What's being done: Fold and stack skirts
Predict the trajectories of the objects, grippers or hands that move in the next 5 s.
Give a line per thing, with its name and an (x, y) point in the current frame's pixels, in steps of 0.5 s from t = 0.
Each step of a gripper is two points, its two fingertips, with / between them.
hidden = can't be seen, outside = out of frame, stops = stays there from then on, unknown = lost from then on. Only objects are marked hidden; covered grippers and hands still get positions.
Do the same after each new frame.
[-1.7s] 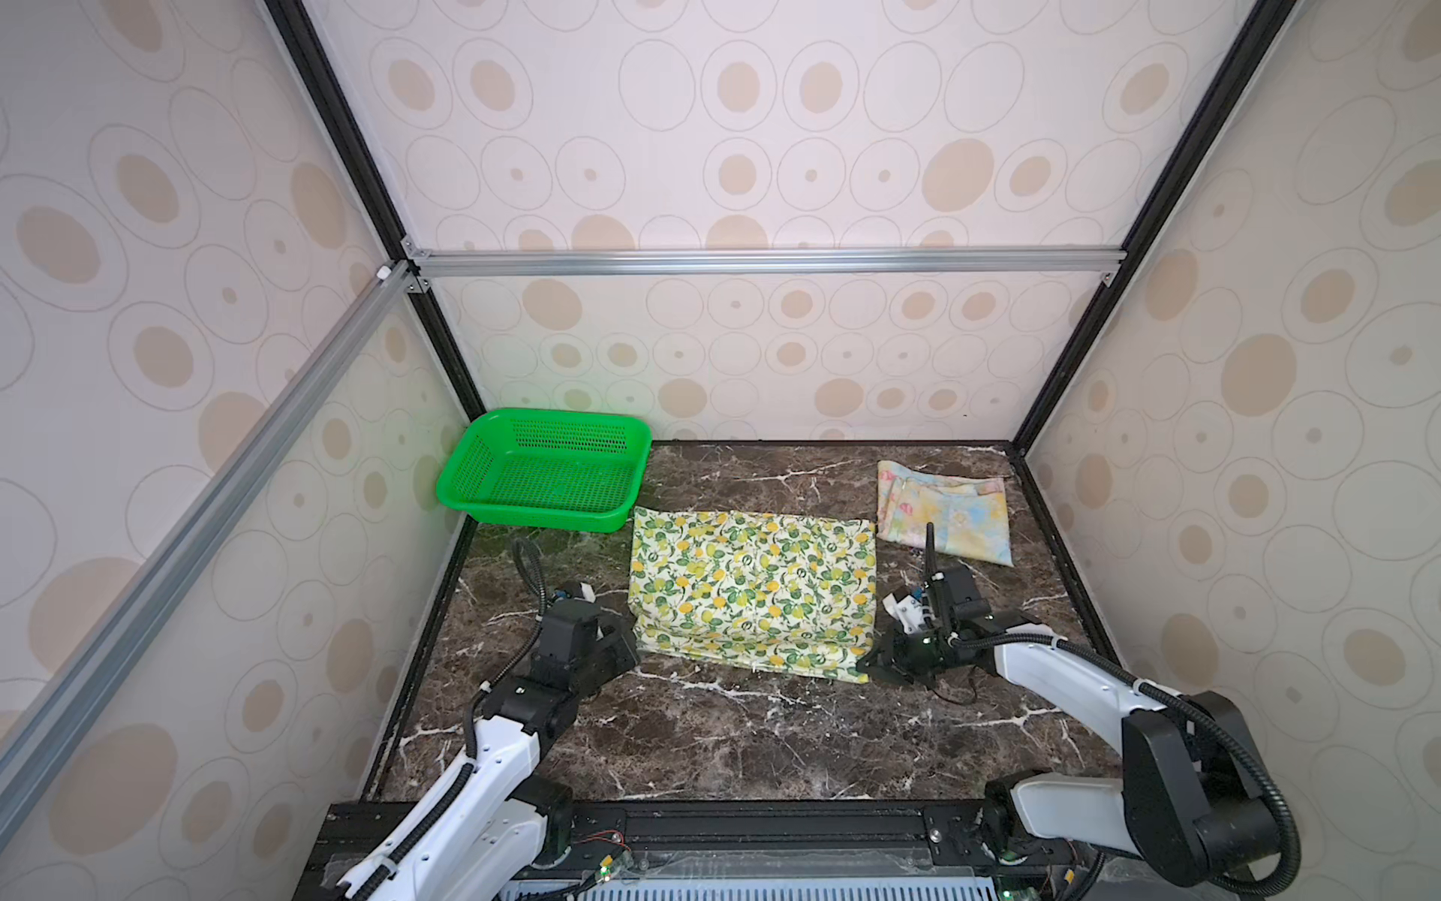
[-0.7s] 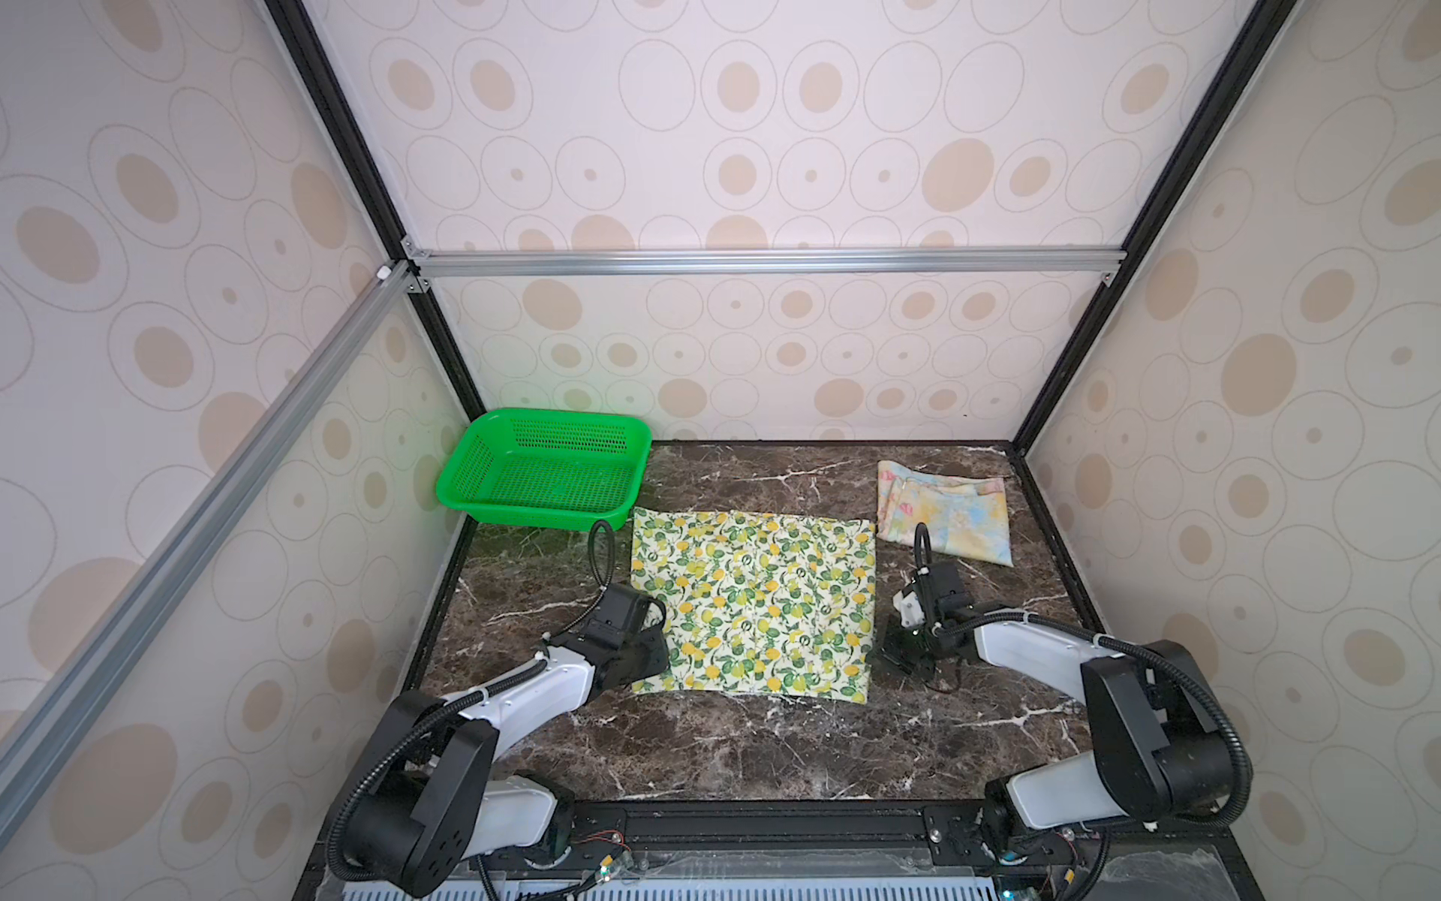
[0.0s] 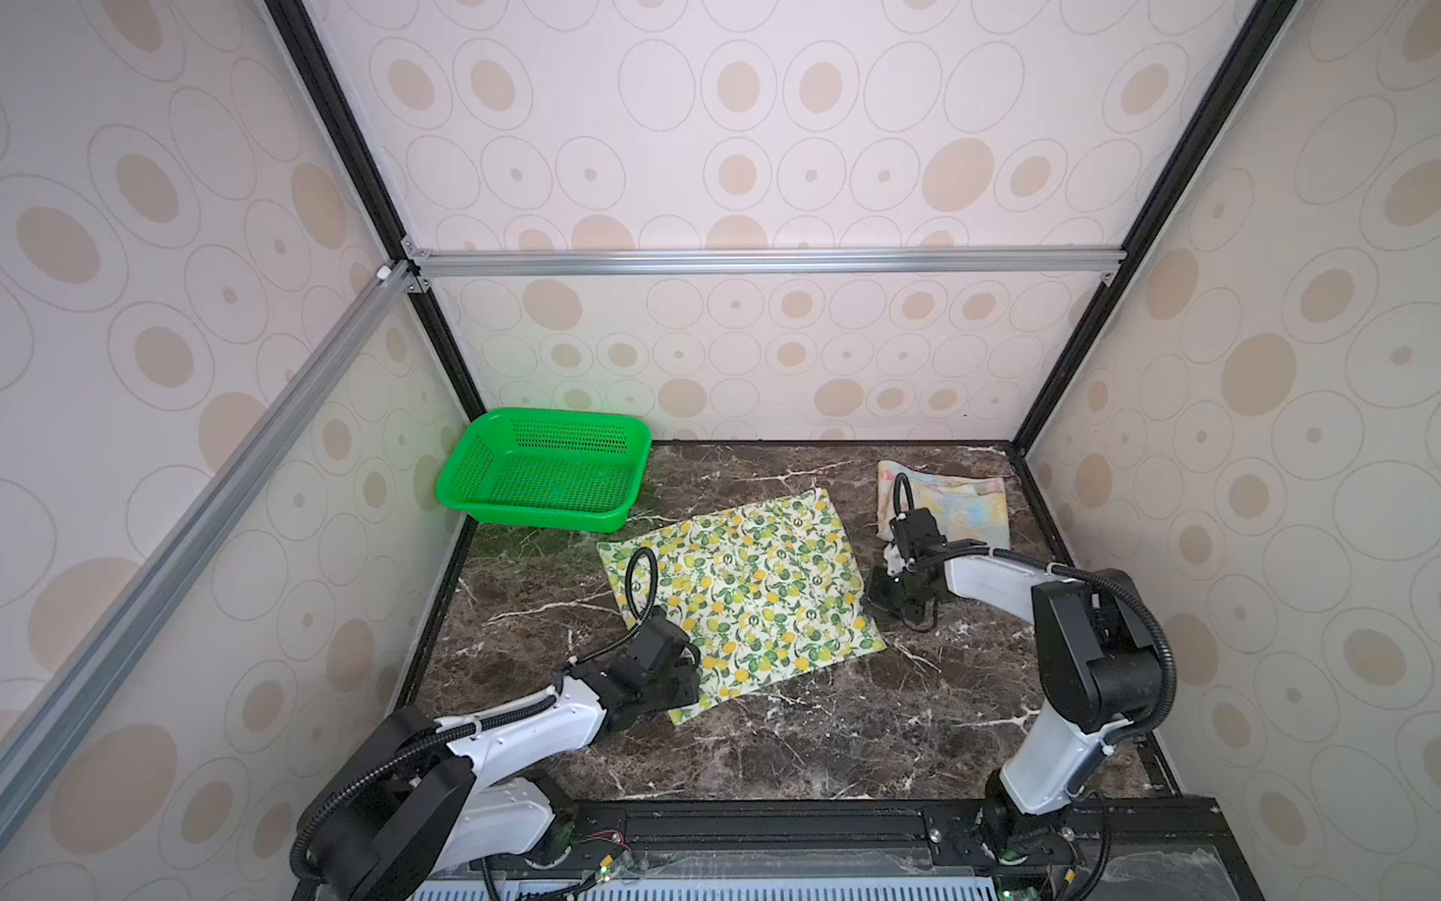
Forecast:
robot's left gripper: (683, 685)/(698, 682) (738, 699)/(753, 698) (760, 699)/(782, 698) (604, 627)/(640, 609) (609, 626)/(632, 612) (615, 619)/(628, 610) (624, 615)/(624, 614) (614, 611)/(632, 599) (622, 600)/(624, 598) (622, 596)/(622, 596) (615, 609)/(631, 600)
robot's right gripper: (865, 611)/(866, 611) (879, 610)/(880, 611) (867, 650)/(869, 651) (832, 670)/(834, 670) (821, 660)/(822, 660) (815, 659)/(817, 659) (811, 671)/(813, 671) (808, 688)/(810, 688) (806, 688)/(808, 688) (801, 706)/(810, 702) (797, 723)/(809, 715)

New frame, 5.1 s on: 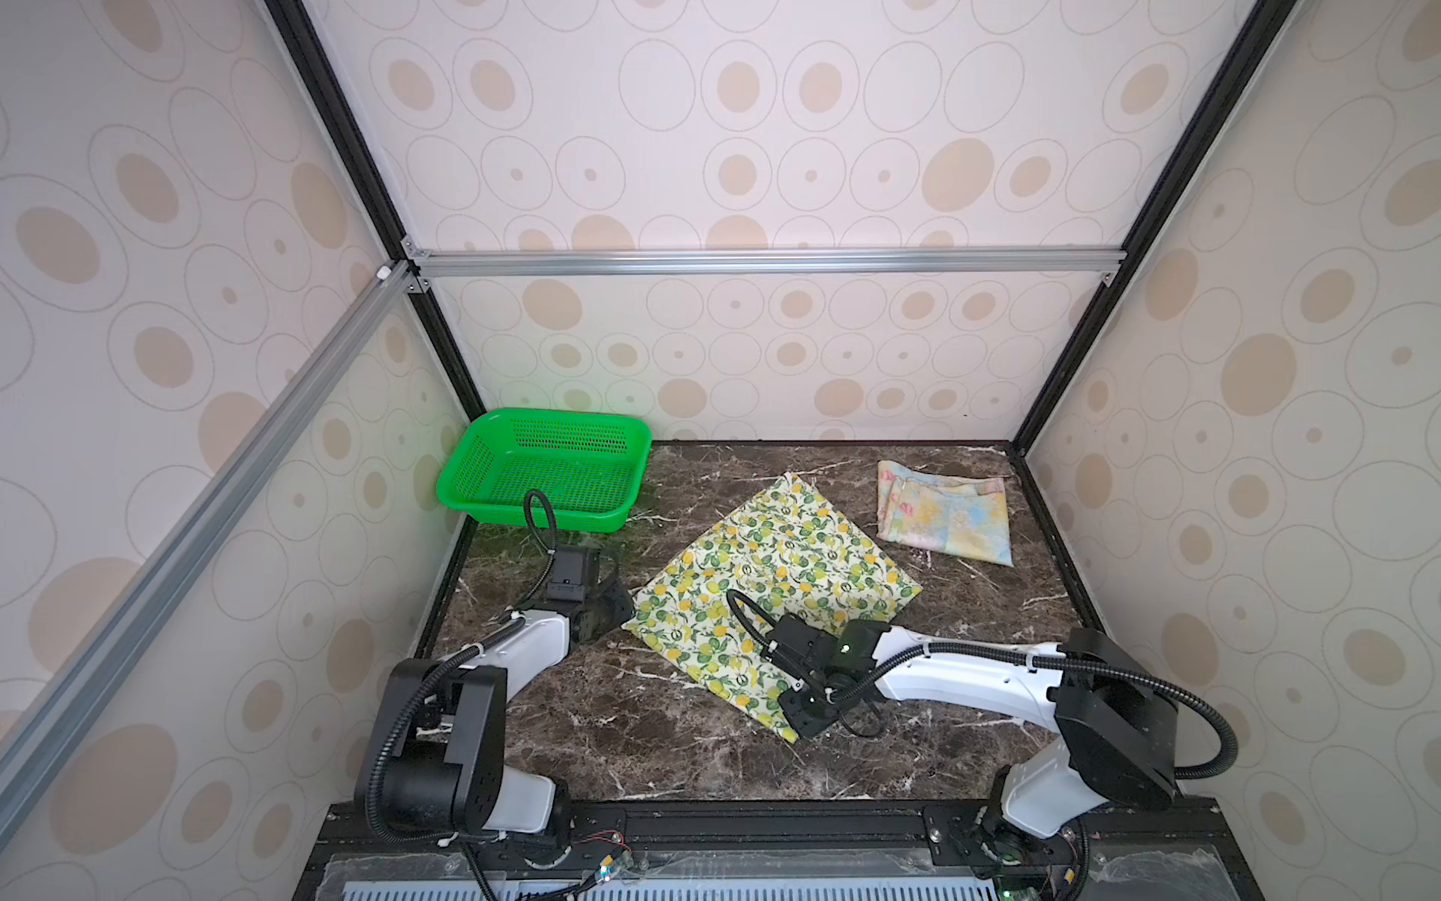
lemon-print skirt: (772, 604) (772, 604) (772, 604) (772, 604) (772, 604) (772, 604) (772, 608) (734, 622) (705, 629) stops
robot's left gripper: (615, 611)/(631, 601) (608, 620)/(626, 610) (612, 622)/(630, 612) (623, 614)/(624, 614) (623, 614)/(624, 614) (623, 614)/(624, 614) (615, 604)/(615, 604) (569, 592)/(570, 592) (554, 569)/(555, 569) (634, 518)/(634, 518) (665, 507)/(666, 506)
robot's right gripper: (796, 722)/(808, 715) (795, 721)/(806, 714) (794, 721)/(805, 714) (790, 735)/(807, 721) (780, 751)/(797, 731) (783, 744)/(799, 723) (779, 738)/(780, 736) (750, 751)/(751, 749) (730, 752)/(731, 750) (773, 672)/(775, 671) (796, 664)/(798, 663)

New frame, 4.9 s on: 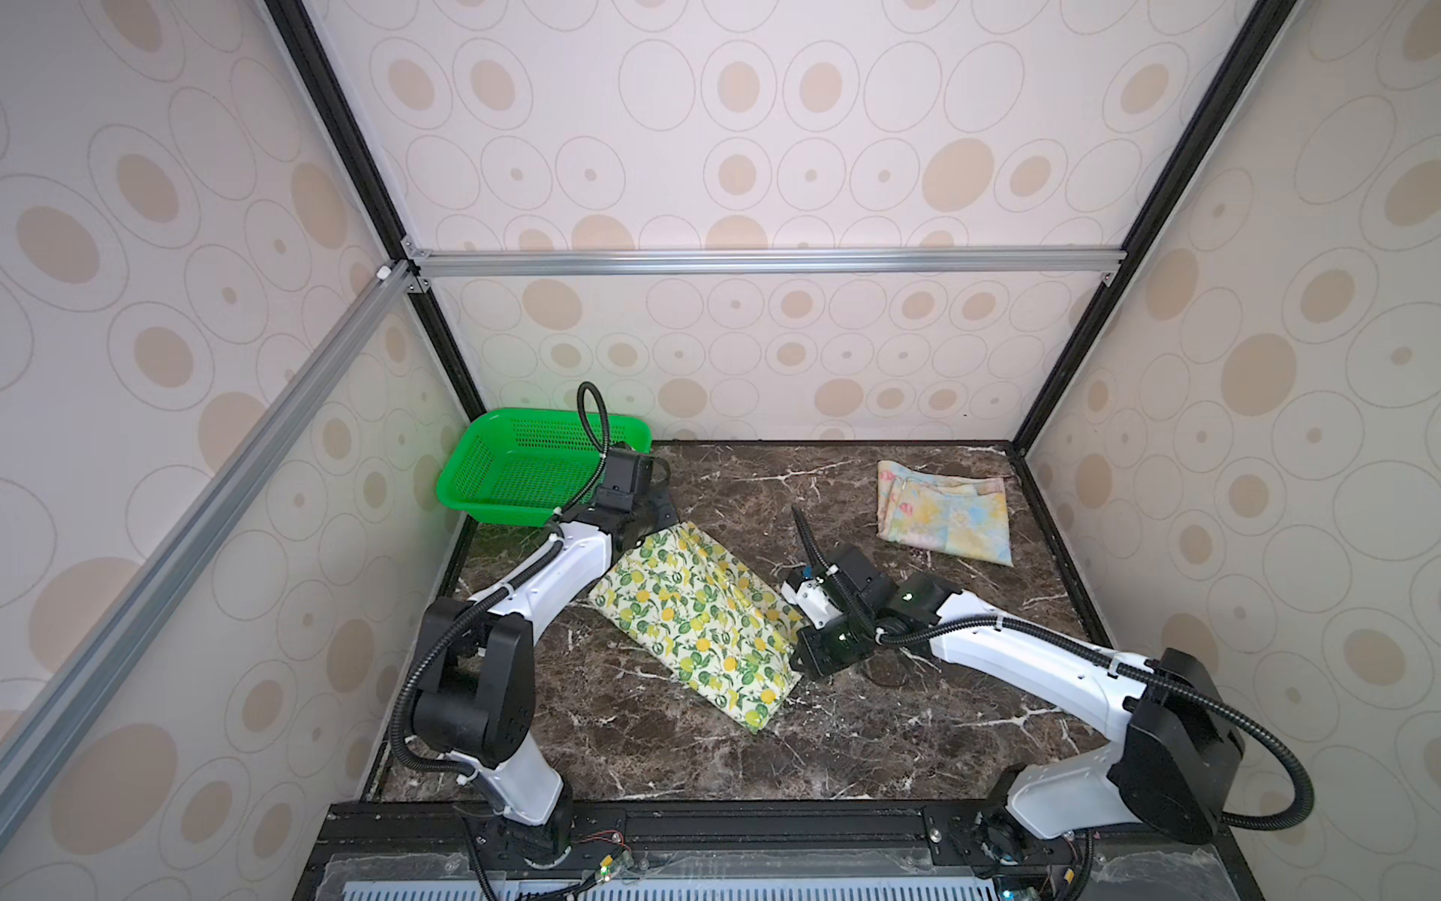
lemon-print skirt: (705, 622) (706, 622) (707, 622) (707, 617) (709, 619) (711, 619) (712, 618) (718, 614) (728, 614) (739, 621) (740, 629)
robot's left gripper: (662, 507)/(663, 507) (675, 512)/(676, 512) (673, 516)/(673, 516) (679, 508)/(679, 508) (682, 516)/(683, 516) (687, 512)/(687, 512) (683, 504)/(700, 498) (683, 566)/(687, 565) (672, 600)/(675, 600) (686, 628)/(689, 627) (699, 647)/(702, 647)
robot's right gripper: (793, 665)/(795, 664) (803, 661)/(804, 661) (804, 657)/(806, 656) (808, 652)/(809, 651) (809, 651)/(811, 650) (810, 650)/(812, 650) (810, 640)/(827, 634) (799, 642)/(800, 641) (809, 631)/(810, 631) (820, 624)/(821, 623) (804, 678)/(806, 677)

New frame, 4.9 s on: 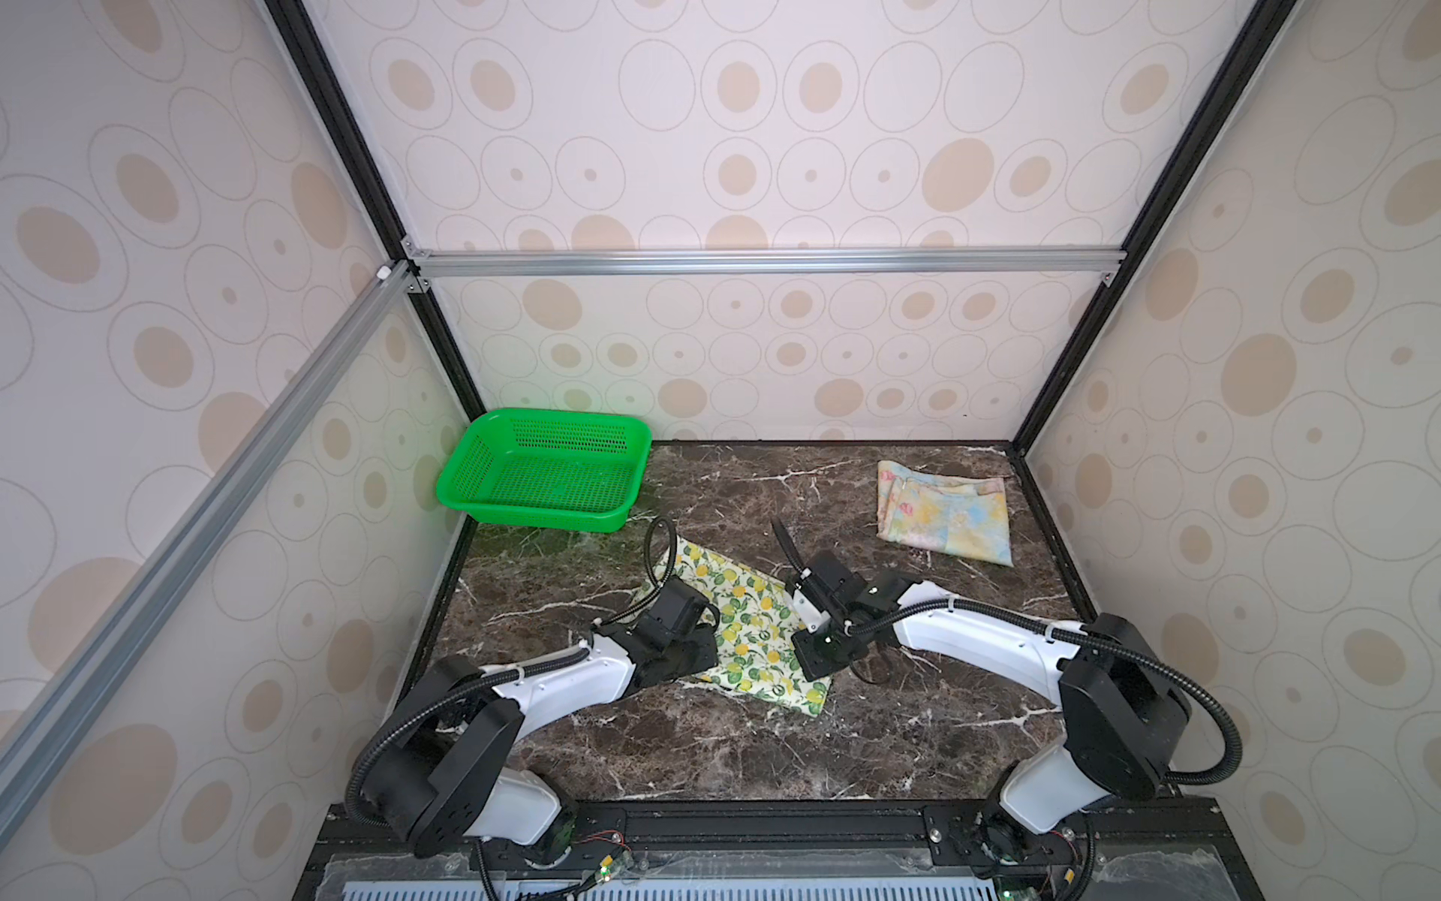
lemon-print skirt: (741, 628) (738, 632) (735, 636) (734, 640) (734, 643) (734, 646) (734, 646) (734, 646) (734, 646) (734, 646) (759, 655)
robot's left gripper: (706, 651)/(708, 650) (659, 630)/(661, 629) (644, 654)/(646, 653) (650, 690)/(652, 689) (685, 632)/(687, 632) (767, 630)/(767, 630) (803, 655)/(803, 655) (808, 663)/(809, 663) (810, 664)/(810, 664) (811, 663)/(812, 663) (775, 636)/(776, 636)
robot's right gripper: (804, 666)/(805, 666) (802, 690)/(803, 690) (807, 696)/(808, 696) (820, 696)/(821, 696) (837, 659)/(859, 661) (831, 668)/(852, 673) (829, 671)/(846, 676) (826, 669)/(842, 674) (818, 665)/(833, 671) (818, 666)/(819, 667) (842, 667)/(845, 667)

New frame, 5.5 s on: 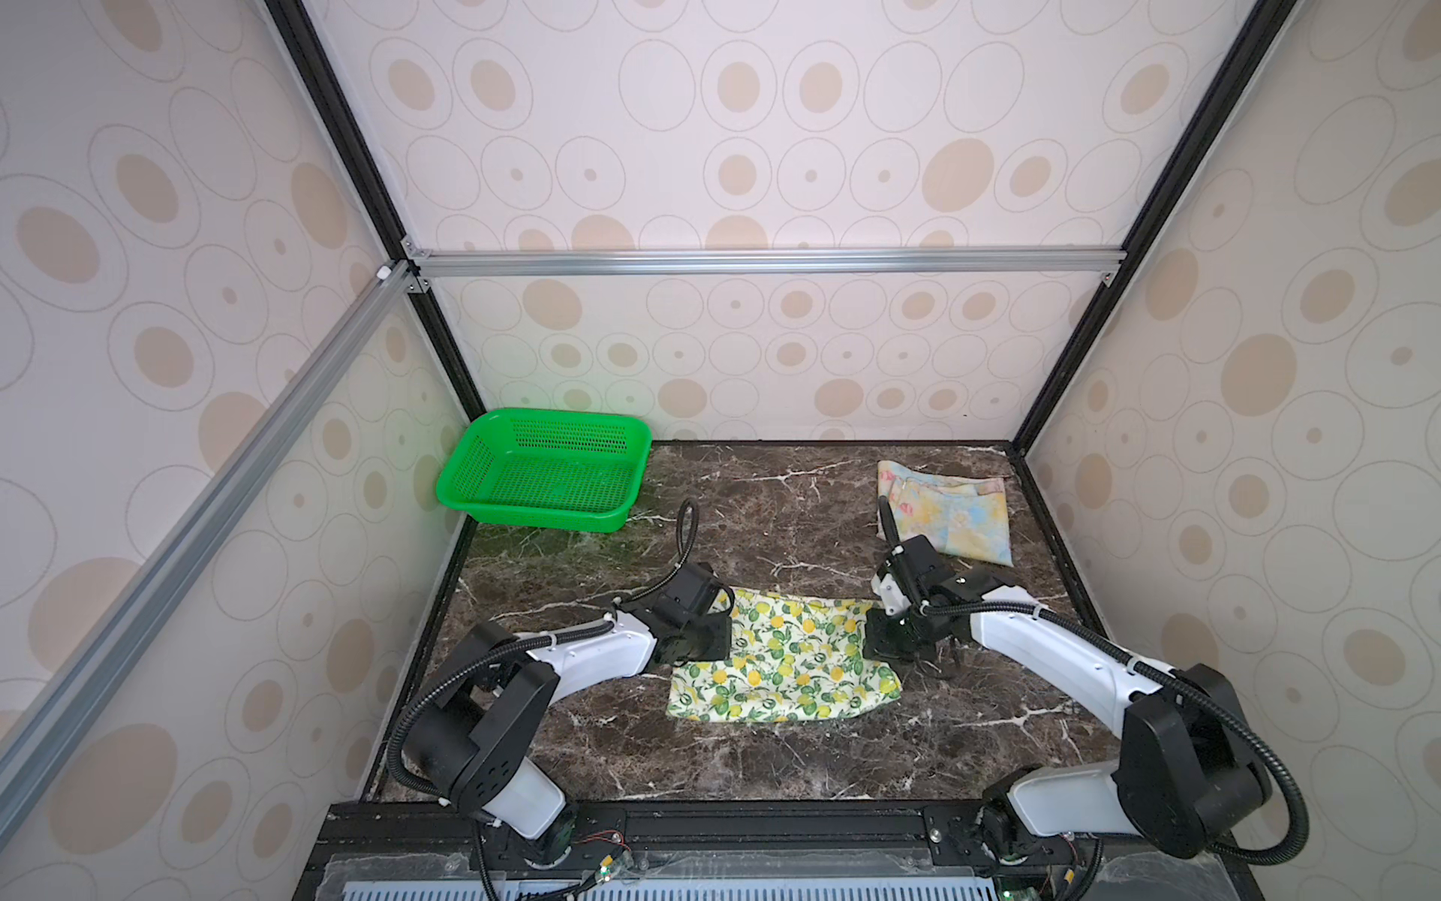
lemon-print skirt: (786, 658) (794, 661) (801, 665) (807, 668) stops
robot's left gripper: (721, 641)/(722, 641) (726, 664)/(726, 664) (756, 674)/(757, 674) (775, 678)/(775, 678) (781, 680)/(782, 680) (782, 681)/(783, 681) (782, 683)/(782, 683) (781, 683)/(782, 683) (781, 683)/(781, 683) (768, 681)/(769, 681) (756, 678)/(756, 678)
robot's right gripper: (866, 654)/(869, 655) (880, 635)/(883, 636) (856, 638)/(858, 638) (828, 647)/(831, 647) (807, 650)/(809, 650) (797, 657)/(799, 657) (795, 664)/(798, 664) (802, 663)/(805, 663) (787, 673)/(795, 673) (767, 670)/(790, 670) (764, 643)/(790, 644)

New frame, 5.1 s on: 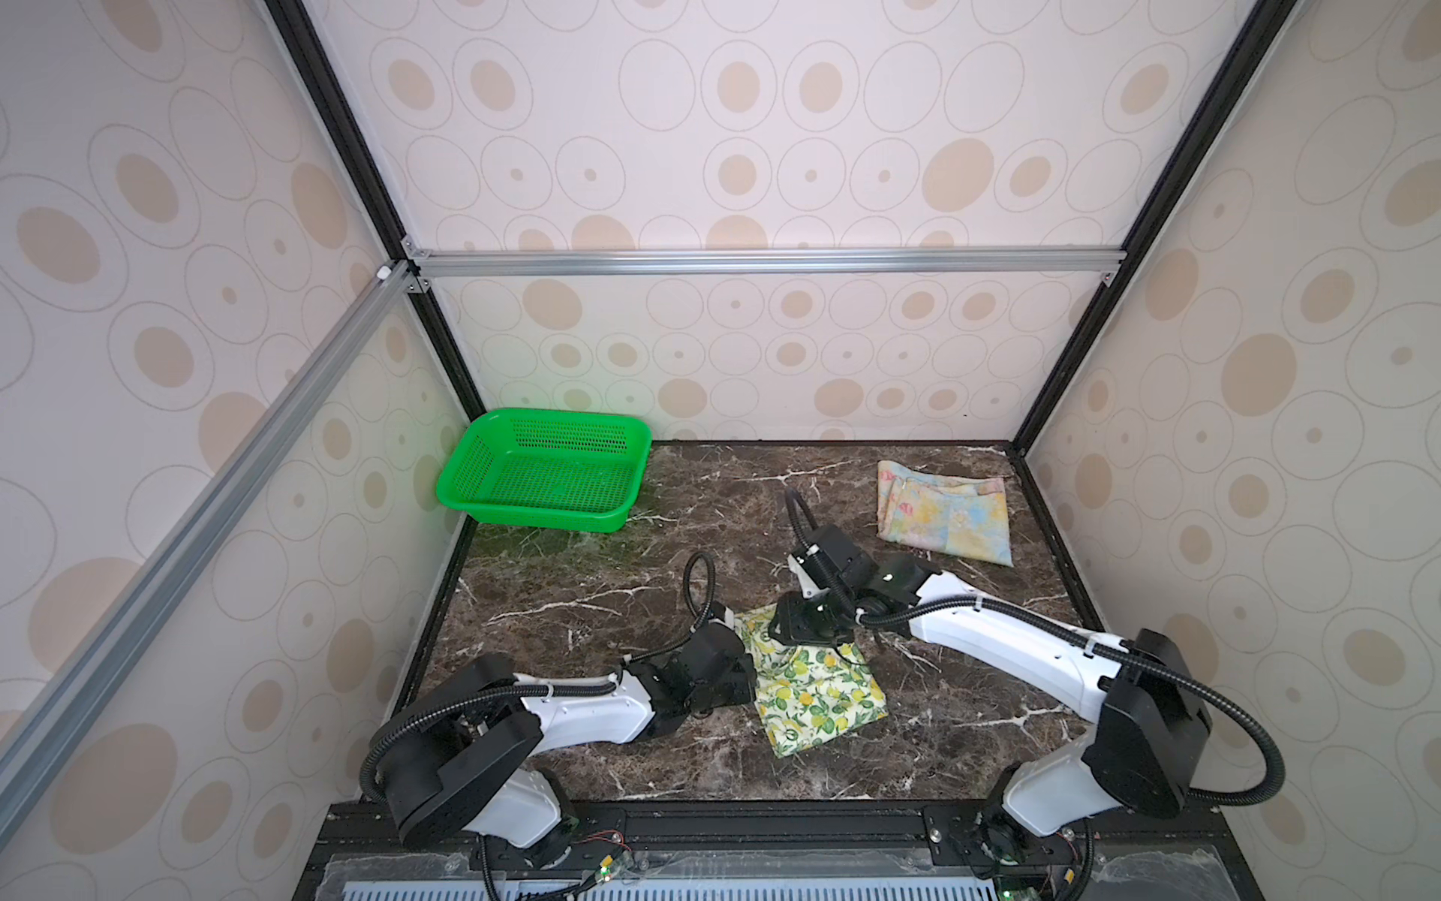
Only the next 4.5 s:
robot's left gripper: (755, 675)/(755, 675) (755, 644)/(756, 644) (753, 642)/(753, 642) (755, 627)/(755, 627) (756, 624)/(756, 624) (777, 627)/(777, 627) (780, 619)/(780, 619) (783, 629)/(784, 629) (788, 607)/(789, 606) (784, 573)/(784, 573)
robot's right gripper: (772, 631)/(797, 633) (809, 623)/(822, 625) (810, 649)/(817, 650) (802, 675)/(809, 676) (801, 705)/(809, 705) (804, 734)/(810, 734) (794, 698)/(797, 698) (795, 708)/(796, 708) (778, 708)/(780, 709) (787, 658)/(789, 659)

